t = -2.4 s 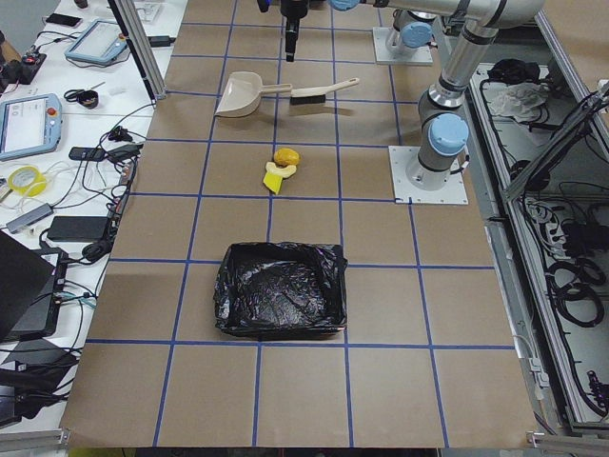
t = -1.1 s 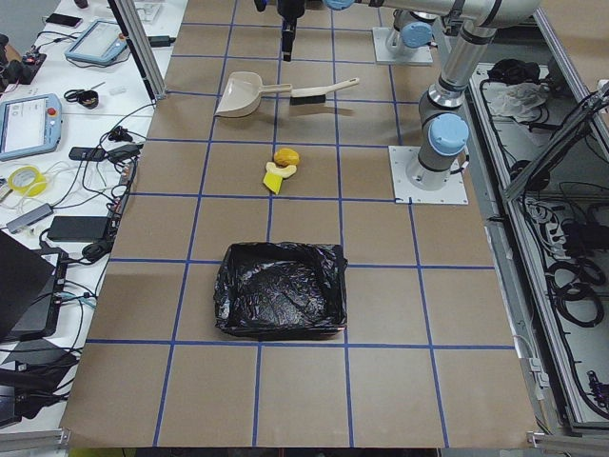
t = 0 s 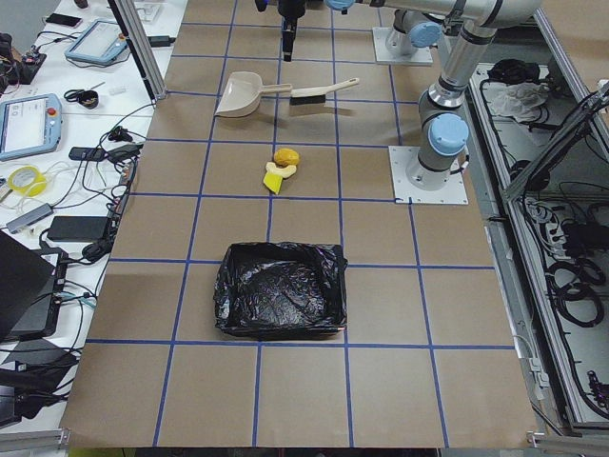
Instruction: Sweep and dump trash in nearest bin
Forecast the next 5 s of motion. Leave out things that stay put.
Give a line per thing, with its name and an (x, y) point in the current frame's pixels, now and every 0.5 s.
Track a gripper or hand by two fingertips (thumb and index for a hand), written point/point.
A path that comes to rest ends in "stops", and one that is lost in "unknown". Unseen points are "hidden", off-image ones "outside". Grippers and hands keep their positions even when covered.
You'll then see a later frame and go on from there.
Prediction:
person's hand: outside outside outside outside outside (516, 164)/(512, 172) (519, 168)/(516, 178) (523, 174)/(523, 187) (528, 180)/(529, 195) stops
robot's left gripper: (287, 62)/(290, 43) (286, 63)/(289, 44) (266, 65)/(269, 46) (253, 67)/(257, 48) (248, 72)/(250, 53) (240, 76)/(239, 56) (261, 88)/(262, 70) (272, 98)/(275, 81) (274, 99)/(278, 83) (275, 92)/(277, 86) (269, 87)/(271, 81)
robot's right gripper: (342, 15)/(340, 2) (347, 35)/(345, 22) (346, 53)/(344, 39) (350, 60)/(348, 45) (350, 63)/(348, 49) (349, 68)/(347, 54) (351, 80)/(348, 66) (351, 89)/(346, 75) (350, 90)/(346, 77) (350, 92)/(346, 80) (348, 91)/(346, 83)

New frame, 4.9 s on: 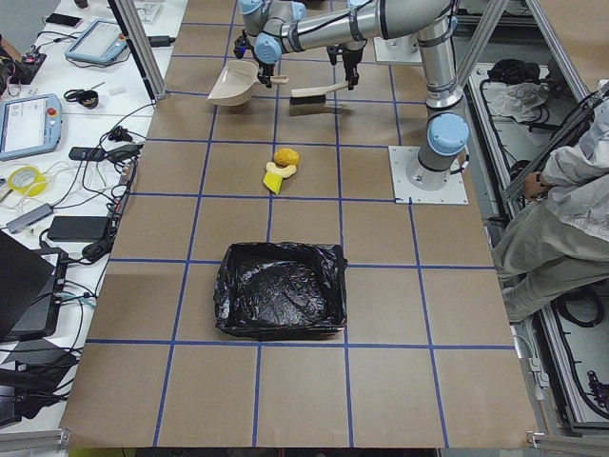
beige dustpan: (239, 83) (245, 96) (252, 109) (260, 132) (270, 166) (280, 199) (278, 203) (277, 206) stops
beige brush with black bristles: (317, 93) (316, 92) (315, 91) (309, 86) (298, 76) (287, 66) (277, 61) (267, 57) (258, 55) (256, 67) (253, 78)
person's hand: (528, 184)/(530, 199) (527, 178)/(529, 194) (525, 173)/(529, 189) (524, 170)/(528, 187) outside outside outside outside outside outside outside
robot's left gripper: (270, 88)/(272, 82) (267, 87)/(271, 81) (276, 108)/(282, 101) (286, 158)/(296, 153) (277, 210)/(288, 208) (271, 228)/(282, 226) (269, 235)/(279, 234) stops
robot's right gripper: (349, 91)/(346, 83) (347, 89)/(346, 84) (347, 89)/(346, 84) (340, 84)/(339, 80) (332, 77)/(331, 73) (320, 65)/(320, 61) (310, 55)/(309, 51) (301, 53)/(301, 49) (293, 54)/(293, 50) (291, 59)/(291, 55) (287, 79)/(287, 75)

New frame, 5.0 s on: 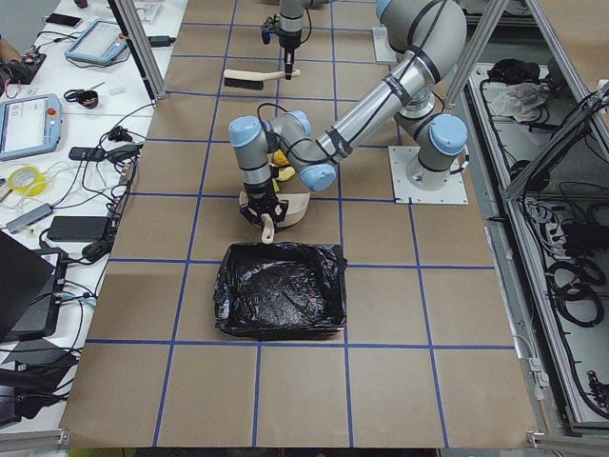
beige brush with black bristles: (253, 78) (253, 99) (258, 118) (274, 134) (282, 147) (285, 157) (289, 168) (293, 177) (296, 183) (299, 187) (296, 163)
orange lumpy bread roll: (286, 157) (286, 157) (286, 157) (286, 157) (289, 163) (292, 172) (295, 181) (297, 190) (297, 197) stops
pale curved food piece: (280, 172) (280, 172) (280, 172) (280, 172) (279, 177) (279, 184) (278, 190) hidden hidden hidden hidden
yellow sponge piece: (272, 183) (272, 183) (272, 183) (272, 183) (272, 187) (272, 195) (272, 202) (273, 207) (273, 209) hidden hidden
robot's right gripper: (287, 80)/(287, 76) (285, 105)/(285, 100) (293, 118)/(293, 114) (310, 132)/(310, 127) (319, 143)/(319, 139) (320, 157)/(321, 153) (317, 168)/(318, 163) (322, 180)/(322, 176) (323, 185)/(323, 181) (326, 191)/(327, 187) (318, 175)/(319, 171)

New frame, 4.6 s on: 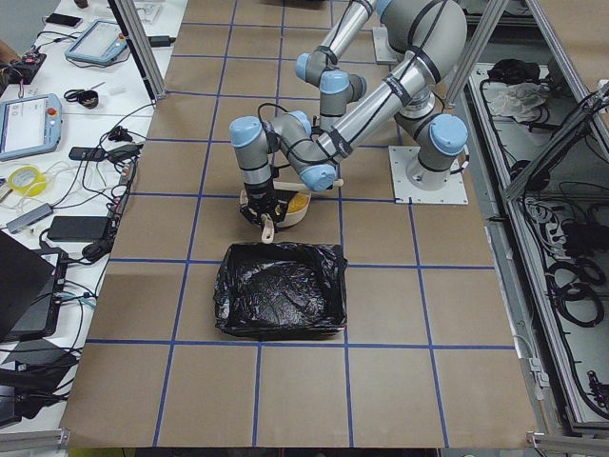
beige dustpan: (276, 209) (273, 206) (270, 203) (267, 199) (263, 196) (259, 193) (264, 206) (274, 235) (286, 289) (287, 304) (284, 313)
beige brush with black bristles: (300, 188) (296, 156) (292, 125) (291, 100) (302, 94) (313, 88) (318, 88) stops
orange lumpy bread roll: (296, 203) (293, 198) (289, 193) (286, 188) (283, 185) (281, 182) hidden hidden (317, 278) (315, 288) (307, 291)
robot's left gripper: (266, 233)/(276, 232) (266, 233)/(276, 232) (265, 233)/(275, 232) (260, 226)/(271, 225) (261, 216)/(271, 215) (264, 222)/(274, 220) (273, 238)/(284, 234) (288, 280)/(300, 276) (295, 337)/(308, 334) (295, 358)/(309, 354) (281, 346)/(296, 343)
robot's right gripper: (327, 190)/(327, 187) (315, 168)/(316, 165) (317, 132)/(317, 129) (324, 97)/(324, 94) (341, 84)/(341, 80) (346, 84)/(346, 80) (349, 86)/(349, 82) stops

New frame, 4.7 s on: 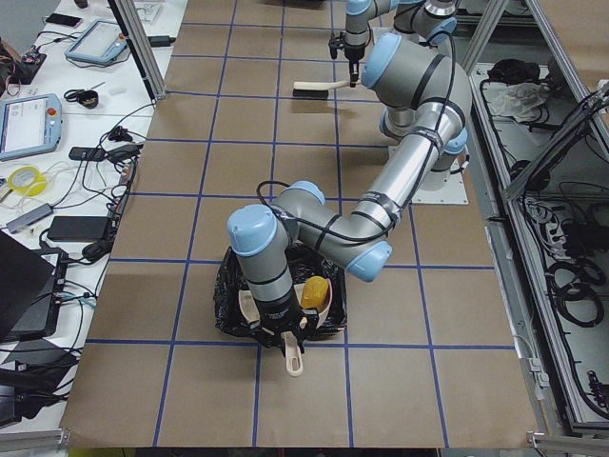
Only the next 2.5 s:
beige dustpan: (286, 310) (282, 315) (278, 319) (275, 322) (276, 319) (276, 315)
orange lumpy bread roll: (314, 293) (301, 288) (288, 284) (278, 280) stops
robot's left gripper: (288, 355)/(303, 352) (279, 343)/(294, 340) (276, 346)/(290, 343) (262, 357)/(277, 356) (248, 343)/(263, 344) (237, 328)/(252, 329)
robot's right gripper: (351, 88)/(351, 84) (352, 90)/(351, 86) (353, 90)/(352, 86) (352, 90)/(351, 85) (351, 91)/(349, 77) (345, 73)/(342, 60)

